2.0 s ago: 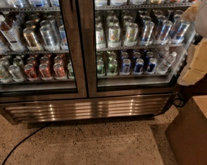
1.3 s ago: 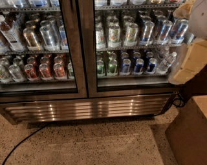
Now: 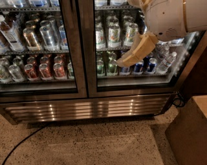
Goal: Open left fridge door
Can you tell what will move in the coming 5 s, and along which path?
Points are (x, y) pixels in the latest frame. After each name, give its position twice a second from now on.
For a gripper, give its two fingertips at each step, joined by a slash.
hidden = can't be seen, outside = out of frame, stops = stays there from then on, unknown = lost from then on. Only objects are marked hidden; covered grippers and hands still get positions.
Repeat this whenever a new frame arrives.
robot gripper: (127, 0)/(118, 63) (116, 4)/(103, 64) (105, 8)/(88, 65) (92, 13)/(71, 62) (82, 13)/(61, 57) (86, 9)/(68, 53) (89, 5)/(76, 50) (88, 5)/(74, 49) (85, 5)/(70, 46) (82, 5)/(66, 44) (79, 4)/(62, 40)

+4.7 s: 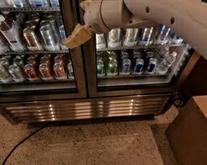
robot gripper: (81, 5)/(64, 43) (78, 3)/(60, 39) (75, 2)/(57, 36) (73, 1)/(53, 33) (70, 2)/(51, 33) (68, 3)/(48, 32) (66, 4)/(47, 32) (65, 5)/(47, 31) (64, 7)/(48, 29) (62, 10)/(55, 19) (62, 12)/(58, 15)

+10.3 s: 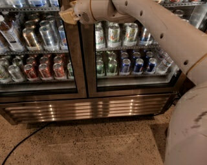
robot gripper: (61, 9)/(59, 13) (61, 9)/(59, 13) (61, 9)/(59, 13) (61, 8)/(57, 17) (62, 6)/(51, 29) (62, 7)/(53, 22) (61, 9)/(57, 15) (60, 10)/(56, 14) (58, 10)/(55, 14) stops

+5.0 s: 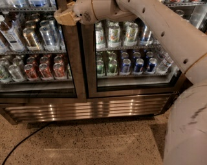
robot gripper: (57, 11)/(55, 15) (57, 11)/(54, 15) (56, 11)/(52, 25) (56, 10)/(50, 35) (56, 8)/(49, 38) (55, 8)/(48, 38) (52, 12)/(45, 32) (50, 16)/(47, 25) (48, 19)/(44, 33) (50, 13)/(46, 44) (50, 11)/(47, 48)

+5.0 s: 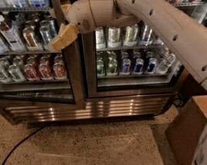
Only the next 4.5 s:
steel-framed glass fridge door: (39, 56) (38, 57) (38, 59) (38, 58) (38, 58) (37, 60) (35, 63) (35, 63) hidden hidden
robot gripper: (50, 11)/(47, 48) (45, 16)/(42, 40) (39, 21)/(37, 34) (41, 19)/(39, 34) (41, 20)/(39, 48) (34, 15)/(39, 60) (23, 13)/(32, 69) (35, 11)/(38, 70) (55, 24)/(58, 94) (70, 35)/(72, 113)

